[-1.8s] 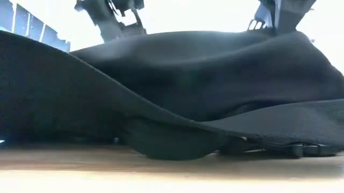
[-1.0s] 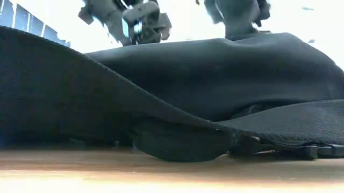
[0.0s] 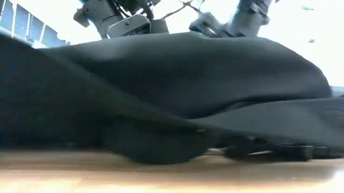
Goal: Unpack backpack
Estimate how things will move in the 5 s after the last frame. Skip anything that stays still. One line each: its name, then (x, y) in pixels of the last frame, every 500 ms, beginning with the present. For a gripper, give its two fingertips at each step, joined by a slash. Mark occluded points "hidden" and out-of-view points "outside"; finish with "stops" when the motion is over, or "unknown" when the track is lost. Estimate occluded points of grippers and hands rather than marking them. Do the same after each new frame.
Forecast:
black backpack: (167, 95) (155, 95) (151, 95) (144, 92) (143, 95) (145, 99) (145, 99) (145, 99) (145, 99) (144, 98) (143, 96)
robot's left gripper: (161, 100)/(162, 97) (160, 100)/(161, 98) (113, 71)/(111, 66) (56, 119)/(55, 119) (117, 128)/(117, 128) (106, 110)/(106, 110) (128, 29)/(128, 29) (154, 94)/(154, 94) (153, 104)/(153, 104) (157, 105)/(157, 105) (159, 104)/(159, 104)
robot's right gripper: (208, 88)/(220, 95) (182, 63)/(192, 74) (213, 93)/(222, 98) (196, 93)/(203, 98) (186, 90)/(193, 95) (160, 63)/(166, 69) (183, 54)/(187, 61) (166, 55)/(178, 76) (186, 76)/(195, 93) (182, 79)/(186, 102) (182, 74)/(182, 76)

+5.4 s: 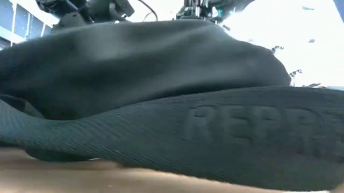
black backpack: (142, 94) (141, 95) (140, 97) (140, 98) (140, 98) (140, 98) (140, 98) (137, 99) (132, 105) (133, 106) (137, 110)
robot's left gripper: (140, 110)/(140, 110) (139, 96)/(139, 96) (139, 54)/(139, 54) (102, 69)/(102, 69) (51, 86)/(51, 86) (51, 93)/(51, 93) (38, 92)/(38, 92) (34, 92)/(34, 92) (16, 91)/(16, 91) (38, 89)/(38, 89) (51, 57)/(51, 57)
robot's right gripper: (175, 37)/(175, 40) (182, 80)/(183, 81) (162, 102)/(163, 104) (153, 69)/(158, 81) (149, 48)/(150, 63) (148, 62)/(152, 70) (131, 81)/(136, 89) (136, 111)/(137, 111) (116, 58)/(117, 59) (174, 66)/(175, 68) (227, 78)/(226, 78)

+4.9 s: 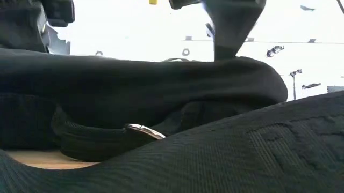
black backpack: (137, 110) (137, 110) (137, 110) (139, 109) (152, 107) (164, 105) (164, 105) (164, 105) (167, 105) (169, 104) (169, 100)
robot's left gripper: (46, 71)/(46, 71) (68, 46)/(68, 46) (53, 41)/(53, 41) outside outside (89, 40)/(89, 40) (139, 59)/(142, 53) (137, 110)/(141, 106) (147, 113)/(151, 107) (156, 99)/(159, 94) (148, 113)/(149, 103)
robot's right gripper: (221, 77)/(220, 77) (241, 41)/(241, 41) outside (137, 26)/(137, 26) (205, 96)/(205, 96) (198, 71)/(198, 71) (207, 64)/(212, 71) (226, 54)/(230, 65) (227, 49)/(231, 61) (205, 43)/(212, 54) (196, 45)/(204, 56)

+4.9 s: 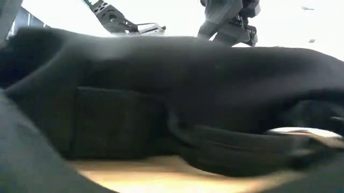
black backpack: (169, 101) (169, 96) (169, 96) (169, 96) (169, 96) (169, 96) (169, 96) (164, 96) (150, 96) (137, 96) (137, 96)
robot's left gripper: (148, 113)/(150, 104) (147, 108)/(147, 108) (163, 33)/(163, 33) (164, 6)/(164, 6) outside outside outside outside outside outside (120, 21)/(120, 21)
robot's right gripper: (198, 45)/(205, 56) (194, 44)/(202, 56) (174, 14)/(182, 31) outside (167, 26)/(169, 39) (163, 64)/(163, 75) (163, 71)/(162, 83) (114, 16)/(114, 16) outside outside (241, 56)/(241, 56)

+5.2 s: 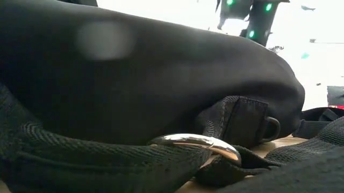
black backpack: (137, 96) (137, 96) (137, 96) (86, 110) (78, 112) (73, 112) (64, 112) stops
white mesh pouch with teal zipper: hidden hidden hidden hidden (253, 121) (253, 121) (253, 121) (253, 121) (249, 121) (232, 120) (214, 120)
robot's left gripper: (98, 23)/(98, 23) (81, 24)/(81, 24) (58, 48)/(58, 48) outside (79, 76)/(79, 76) (37, 114)/(37, 114) (51, 91)/(51, 91) (88, 49)/(88, 49) (136, 34)/(136, 34) (157, 33)/(157, 33) (157, 23)/(157, 23)
robot's right gripper: (243, 85)/(243, 85) (219, 53)/(224, 59) outside/(334, 105) (156, 105)/(162, 108) (134, 54)/(139, 58) outside outside (281, 34)/(286, 36) (296, 114)/(303, 115) (239, 100)/(240, 101) (237, 79)/(238, 80)

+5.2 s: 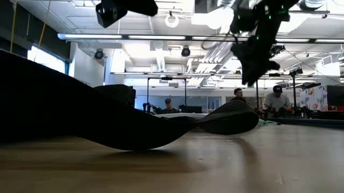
white mesh pouch with teal zipper: (207, 120) (207, 120) (208, 119) (214, 117) (240, 109) (256, 110) (248, 112) (248, 112) (255, 125) stops
robot's left gripper: (155, 14)/(155, 14) (161, 32)/(161, 32) (176, 59)/(176, 59) (182, 90)/(182, 90) (204, 92)/(204, 92) (193, 113)/(193, 113) (180, 85)/(180, 85) (153, 111)/(153, 111) (188, 123)/(188, 123) (188, 123)/(188, 123) (197, 108)/(197, 108)
robot's right gripper: (243, 85)/(248, 87) (253, 111)/(264, 114) (254, 125)/(262, 127) (269, 102)/(269, 103) (301, 75)/(301, 75) (316, 61)/(316, 61) (273, 85)/(273, 85) (203, 22)/(207, 44) (219, 58)/(230, 83) (269, 116)/(285, 124) (226, 65)/(243, 86)

